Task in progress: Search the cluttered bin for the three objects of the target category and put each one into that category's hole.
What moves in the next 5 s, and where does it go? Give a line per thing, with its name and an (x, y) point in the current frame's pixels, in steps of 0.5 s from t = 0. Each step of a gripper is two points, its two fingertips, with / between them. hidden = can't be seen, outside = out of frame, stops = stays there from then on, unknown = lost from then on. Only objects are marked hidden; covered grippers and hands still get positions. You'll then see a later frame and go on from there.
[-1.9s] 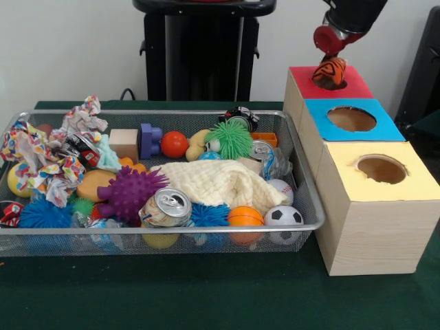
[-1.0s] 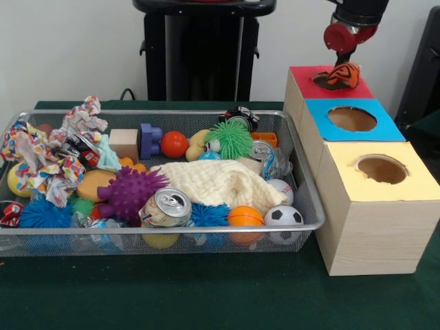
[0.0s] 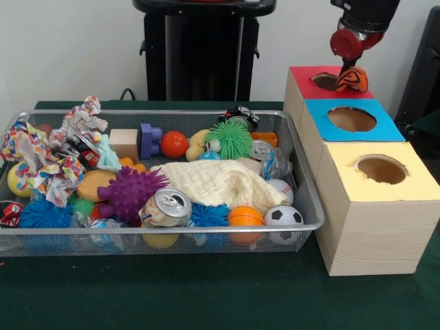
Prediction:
orange tiger-striped cloth: (353, 79) (353, 81) (351, 85) (349, 85) (335, 84) (330, 77) (335, 64) (338, 60) (335, 65) (334, 69) (335, 70)
gripper: (345, 86)/(345, 86) (344, 87)/(344, 87) (341, 91)/(341, 91) (341, 91)/(341, 91) (335, 89)/(335, 89) (322, 84)/(322, 84) (329, 73)/(328, 73) (333, 64)/(333, 64) (329, 75)/(329, 75) stops

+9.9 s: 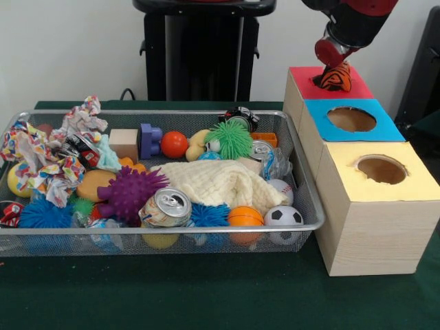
orange tiger-striped cloth: (336, 77) (336, 77) (337, 77) (338, 78) (340, 80) (340, 85) (340, 85) (340, 85) stops
gripper: (329, 80)/(329, 80) (329, 79)/(329, 80) (329, 79)/(329, 79) (329, 79)/(329, 80) (329, 82)/(329, 82) (325, 95)/(325, 95) (325, 98)/(325, 99) (324, 101)/(324, 101) (329, 96)/(321, 105) (329, 95)/(321, 105) (330, 92)/(322, 101)

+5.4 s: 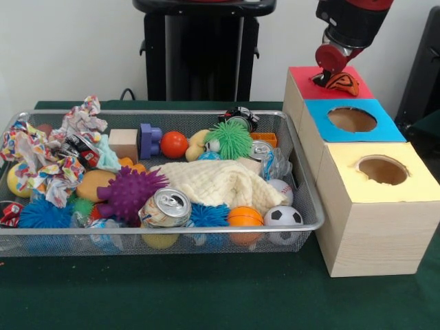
orange tiger-striped cloth: (343, 83) (343, 82) (344, 81) (346, 82) (347, 84) (347, 84) (349, 82) (361, 79) (344, 82) (338, 84) (340, 75)
gripper: (333, 87)/(325, 95) (334, 85)/(326, 94) (334, 84)/(326, 93) (334, 84)/(329, 90) (330, 85)/(330, 85) (330, 84)/(330, 84) (334, 81)/(334, 81) (345, 79)/(345, 79) (328, 83)/(328, 83) (323, 85)/(323, 85) (326, 75)/(326, 75)

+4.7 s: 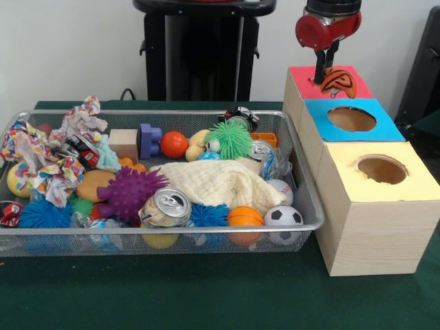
orange tiger-striped cloth: (338, 82) (341, 69) (335, 71) (333, 81) (333, 81) (334, 80) (327, 73) (319, 65) (319, 63) (322, 58) (322, 57)
gripper: (324, 83)/(324, 83) (326, 71)/(326, 71) (322, 71)/(321, 71) (321, 85)/(321, 85) (320, 87)/(320, 87) (321, 85)/(321, 85) (315, 77)/(315, 77) (304, 69)/(304, 69) (306, 67)/(306, 67) (309, 61)/(309, 61) (309, 59)/(309, 59)

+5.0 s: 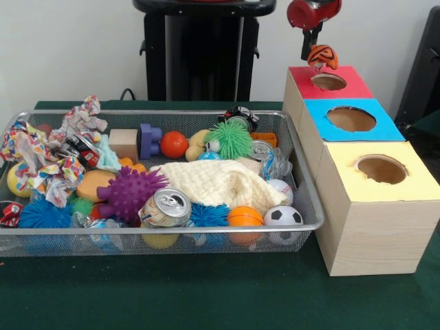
orange tiger-striped cloth: (322, 57) (328, 58) (327, 57) (329, 58) (332, 58) (334, 57) (335, 59) (335, 60) (334, 60) (335, 58) (340, 58)
gripper: (309, 59)/(309, 59) (314, 60)/(314, 60) (315, 61)/(315, 61) (315, 63)/(315, 63) (319, 61)/(319, 61) (320, 57)/(320, 57) (320, 60)/(320, 60) (320, 65)/(320, 65) (320, 65)/(320, 65) (320, 60)/(320, 60) (325, 58)/(325, 58)

